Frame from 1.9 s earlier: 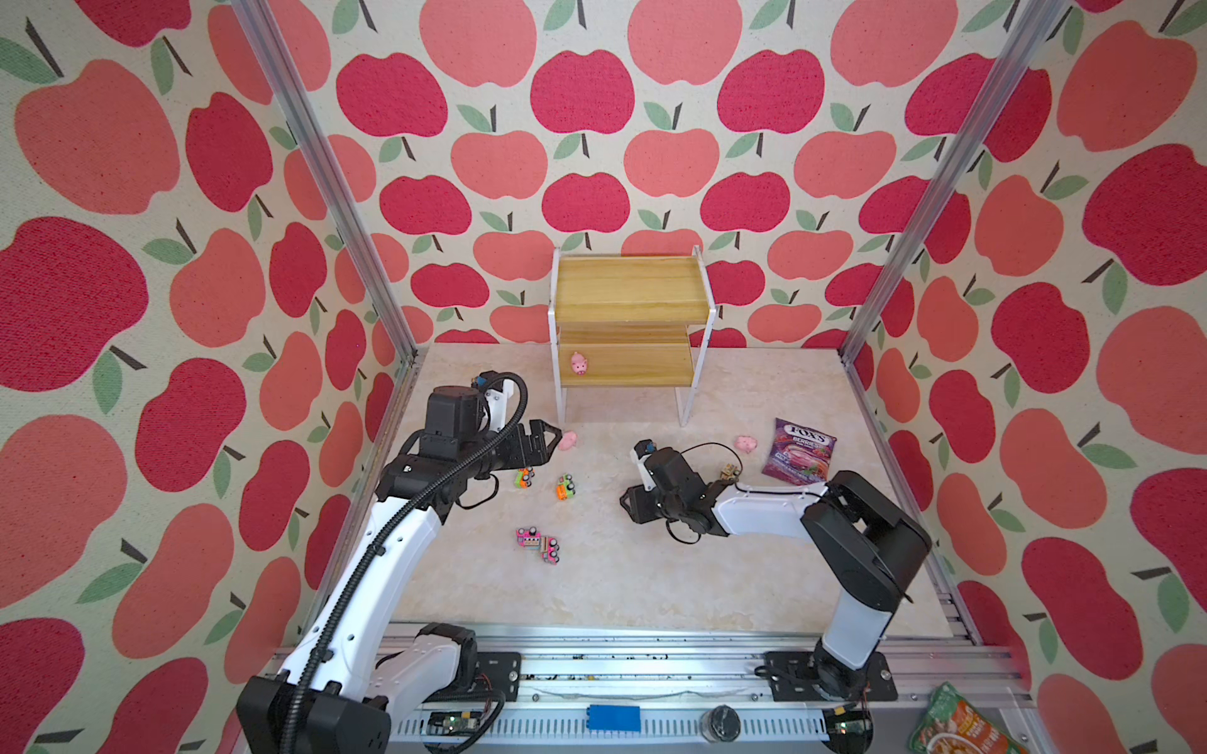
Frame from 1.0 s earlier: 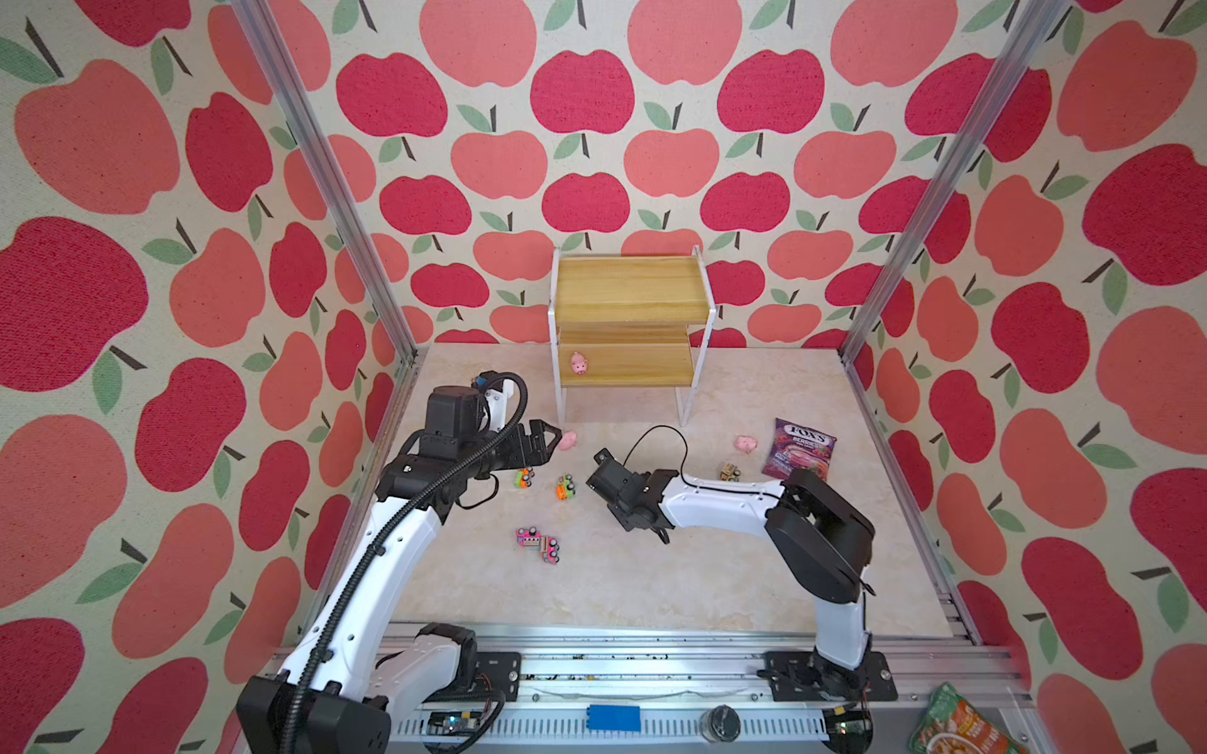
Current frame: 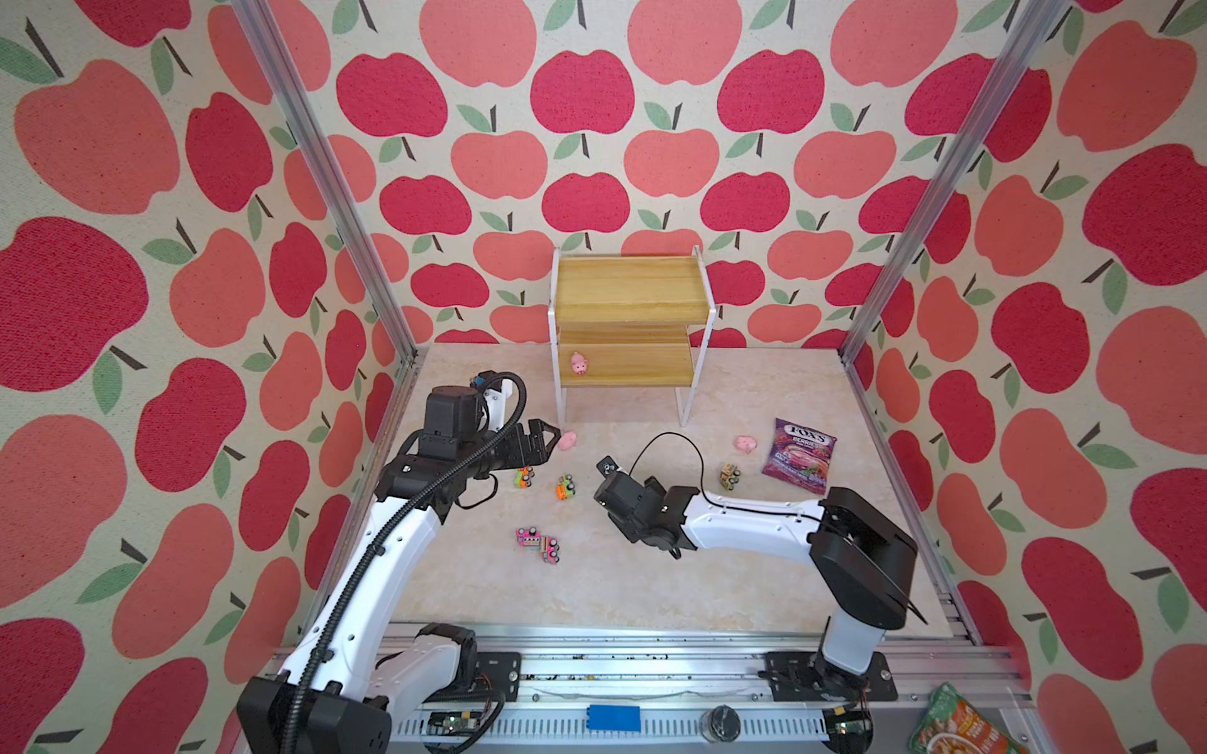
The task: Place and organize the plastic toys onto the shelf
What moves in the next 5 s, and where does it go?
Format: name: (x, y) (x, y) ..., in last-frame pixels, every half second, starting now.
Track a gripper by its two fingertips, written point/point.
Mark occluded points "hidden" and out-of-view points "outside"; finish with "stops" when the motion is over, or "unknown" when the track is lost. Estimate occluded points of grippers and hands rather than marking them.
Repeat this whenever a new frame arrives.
robot's left gripper: (519, 438)/(559, 433) (519, 438)/(559, 433) (519, 438)/(559, 433) (519, 438)/(559, 433) (520, 439)/(560, 434) (517, 448)/(564, 449) (498, 462)/(547, 463) stops
robot's right gripper: (623, 510)/(647, 490) (630, 521)/(662, 504) (639, 510)/(671, 499) (635, 486)/(668, 479) (623, 473)/(656, 465) (612, 474)/(644, 465) (604, 481)/(633, 475) (606, 485)/(628, 481) (602, 478)/(617, 476) stops

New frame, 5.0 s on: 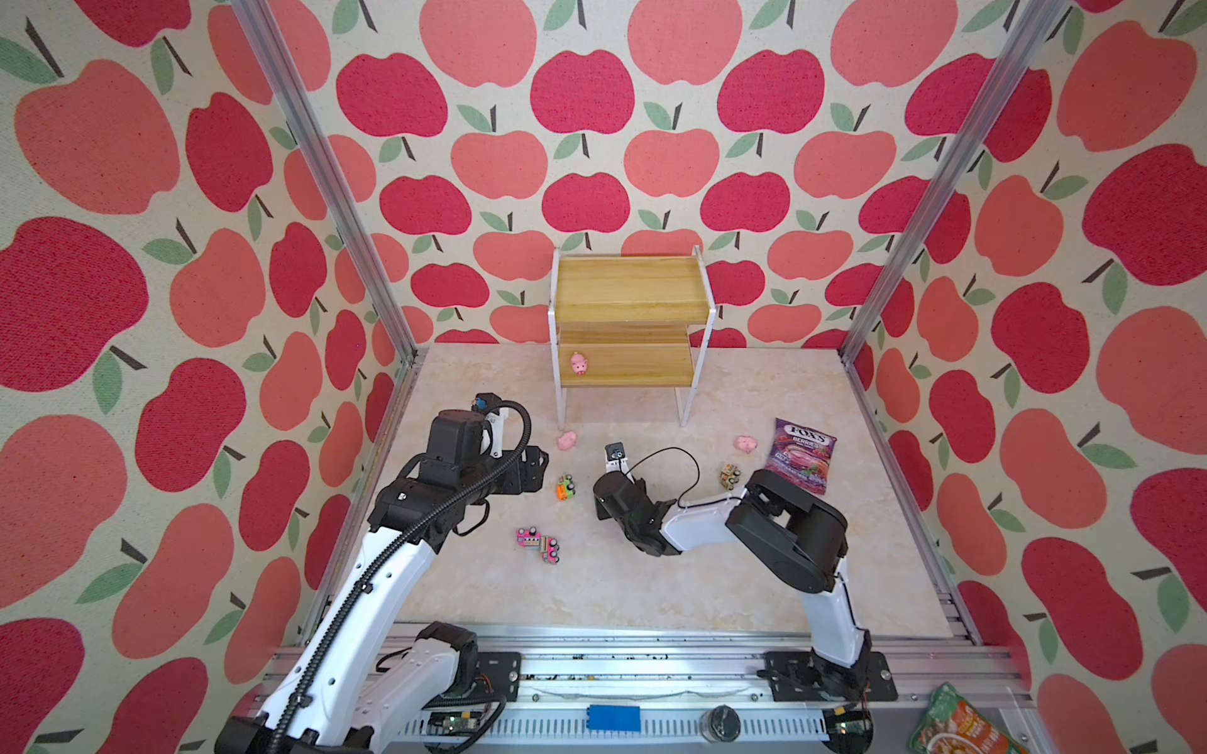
pink toy pig: hidden (609, 456) (605, 413) (602, 377) hidden hidden hidden (605, 362) stops
robot's right gripper: (602, 480)/(613, 478) (603, 465)/(609, 463) (601, 410)/(608, 408) (593, 374)/(601, 372) (599, 359)/(607, 358) (600, 356)/(610, 355) (596, 359)/(615, 358) (597, 386)/(629, 380) (621, 447)/(656, 438) (720, 443)/(751, 455) (749, 441)/(769, 459)

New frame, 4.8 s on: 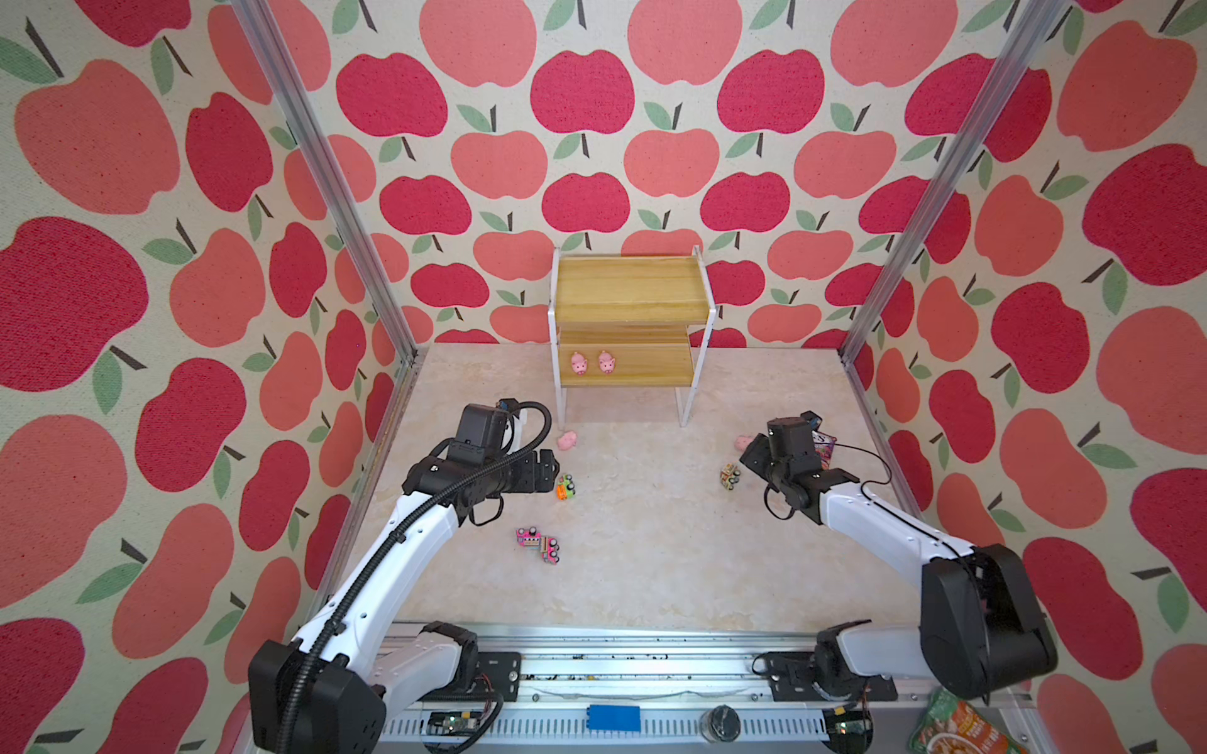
pink toy pig: (745, 443) hidden hidden hidden hidden hidden hidden hidden (637, 500) hidden hidden
robot's right gripper: (749, 446)/(775, 464) (740, 428)/(758, 444) (741, 429)/(757, 445) (741, 434)/(758, 449) (741, 435)/(747, 439) (721, 435)/(727, 437) (663, 463)/(668, 459) (631, 494)/(634, 488) (616, 515)/(623, 499) (615, 493)/(638, 480) (635, 516)/(660, 519)

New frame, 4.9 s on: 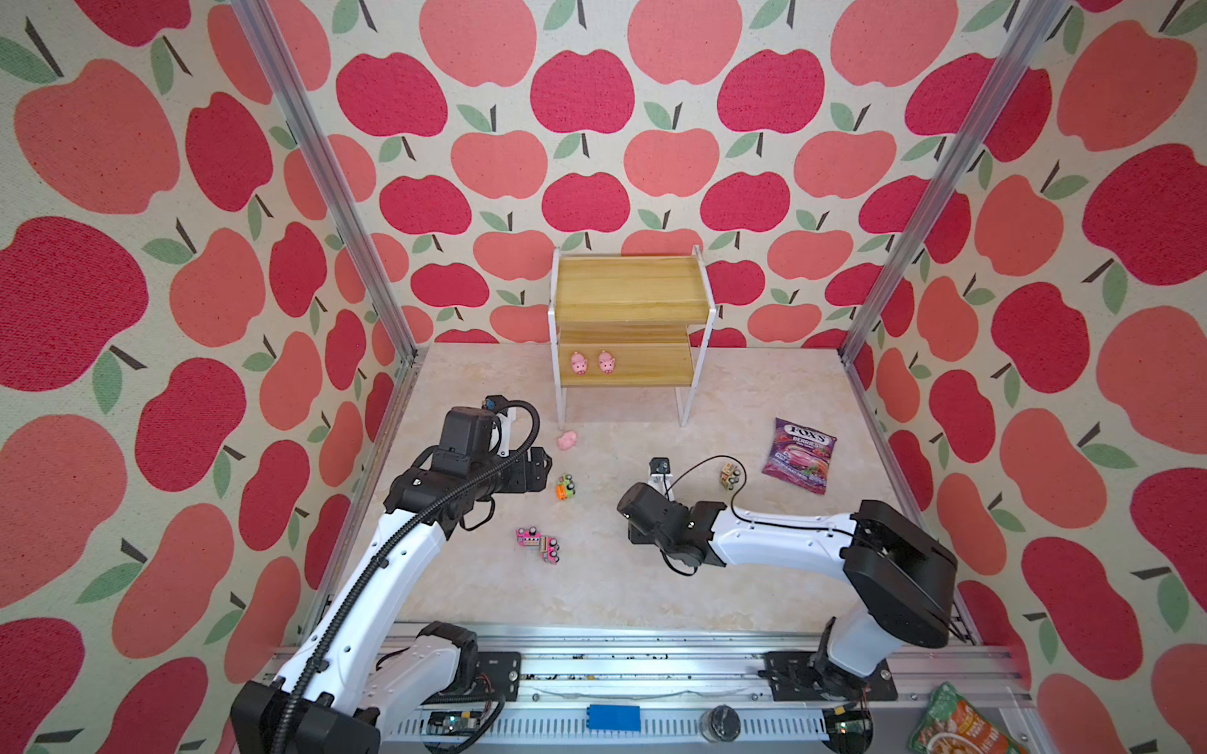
pink toy pig: hidden (636, 501) hidden hidden (624, 490) (624, 490) (624, 489) (624, 488) (624, 488) (621, 459) (625, 404)
robot's right gripper: (633, 514)/(659, 514) (629, 502)/(649, 514) (625, 481)/(642, 494) (611, 460)/(638, 465) (629, 504)/(656, 490) (619, 501)/(642, 485) (617, 494)/(636, 481) (616, 492)/(632, 480) (619, 492)/(628, 485) (615, 470)/(623, 465) (617, 403)/(628, 399)

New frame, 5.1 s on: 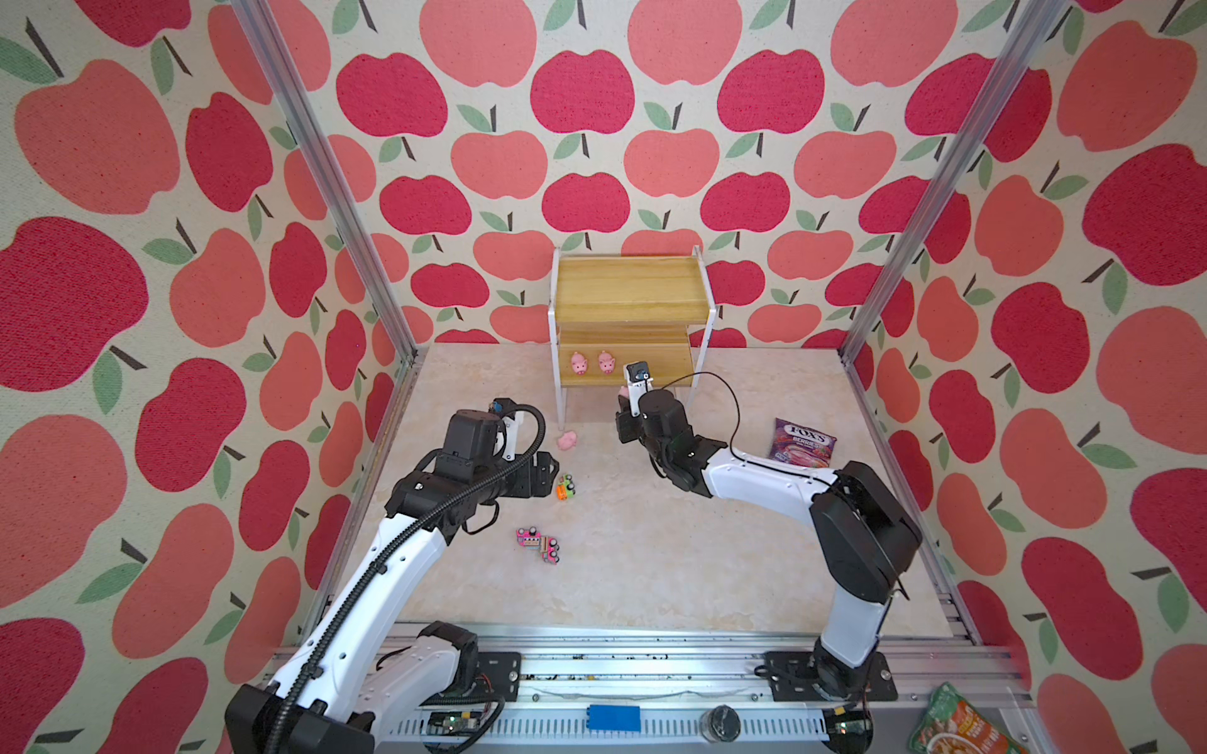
pink toy pig: (626, 392) hidden hidden hidden (630, 368) stops
robot's right gripper: (620, 398)/(630, 394) (627, 379)/(638, 377) (622, 370)/(633, 369) (622, 363)/(635, 362) (620, 369)/(647, 368) (628, 438)/(664, 428) (599, 470)/(629, 457) (568, 456)/(595, 452) (568, 433)/(591, 435) (559, 432)/(578, 433) (562, 436)/(569, 436)

